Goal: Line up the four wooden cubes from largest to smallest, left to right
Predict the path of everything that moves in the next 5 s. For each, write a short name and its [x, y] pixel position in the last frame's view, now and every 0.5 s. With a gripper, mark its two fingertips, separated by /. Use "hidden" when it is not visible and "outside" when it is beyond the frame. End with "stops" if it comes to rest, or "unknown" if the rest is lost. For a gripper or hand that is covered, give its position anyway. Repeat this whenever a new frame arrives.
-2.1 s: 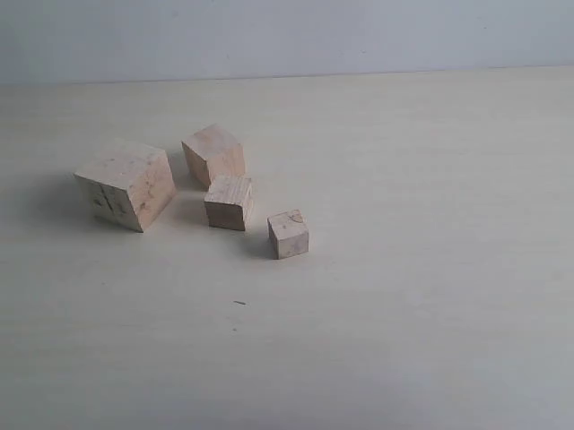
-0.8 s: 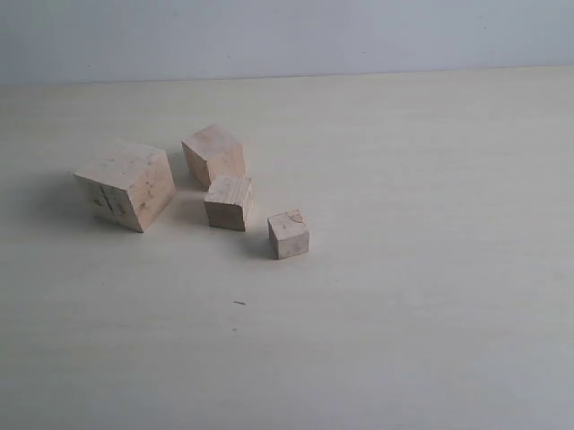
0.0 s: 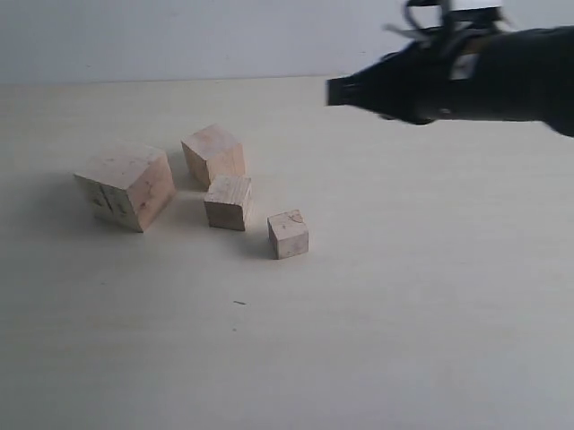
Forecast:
largest wooden cube: [126, 185] [126, 185] [124, 188] [122, 191] [115, 208] [94, 267] [91, 276] [94, 282] [100, 280] stops
robot's right gripper: [354, 94]/[357, 94] [131, 114]/[204, 81] [98, 193]/[157, 143] [114, 212]/[150, 163] [85, 220]/[119, 167] [89, 290]/[119, 235] [91, 314]/[117, 256] [90, 322]/[123, 255] [87, 261]/[122, 183] [155, 105]/[217, 56] [181, 147]/[235, 108]

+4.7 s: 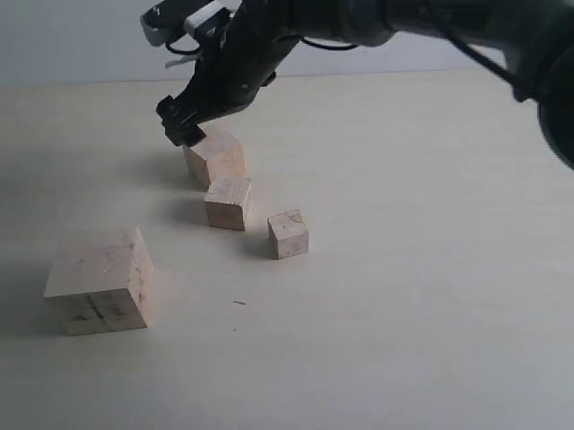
largest wooden cube: [100, 280] [100, 280] [100, 280] [100, 280] [100, 280] [95, 281] [84, 282] stops
second-largest wooden cube: [213, 156] [213, 156] [217, 135] [211, 142] [200, 198] [177, 279] [157, 285] stops
robot's right gripper: [173, 136]/[230, 94] [189, 159]/[241, 121] [195, 141]/[231, 116] [171, 50]/[215, 19] [203, 232]/[220, 183] [183, 303]/[192, 250] [154, 318]/[164, 263] [153, 318]/[163, 263] [128, 316]/[155, 233] [177, 87]/[244, 30] [222, 211]/[268, 159]

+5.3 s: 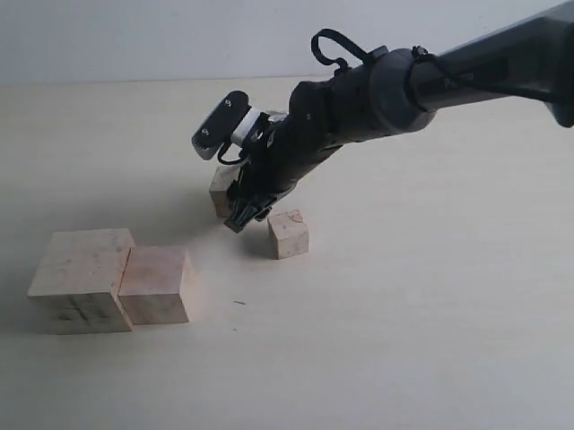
largest wooden cube: [82, 281] [82, 281] [82, 281] [80, 282] [65, 285] stops
second-largest wooden cube: [156, 285] [156, 285] [156, 285] [156, 281] [140, 287] stops
second-smallest wooden cube: [232, 192] [230, 134] [213, 280] [211, 279] [197, 287] stops
smallest wooden cube: [288, 234] [288, 234] [288, 234] [288, 234] [288, 234] [288, 234] [288, 234] [289, 228] [287, 222] [274, 261] [259, 294]
robot's right gripper: [237, 210]/[260, 177] [238, 161]/[262, 119] [226, 301]/[241, 252] [220, 308]/[238, 262] [206, 318]/[226, 271] [200, 314]/[226, 270] [219, 182]/[277, 125] [266, 242]/[317, 214] [272, 218]/[298, 195] [266, 293]/[276, 259] [246, 321]/[247, 283]

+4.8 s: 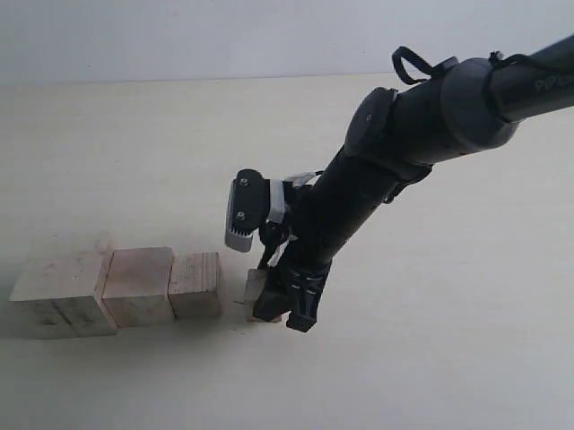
smallest wooden cube: [264, 296] [253, 292] [242, 287] [238, 286] stops
robot's right gripper: [261, 319]/[263, 283] [236, 313]/[237, 275] [235, 313]/[236, 275] [237, 316]/[237, 272] [221, 221]/[244, 140] [460, 119]/[460, 119] [551, 263]/[551, 263] outside outside stops

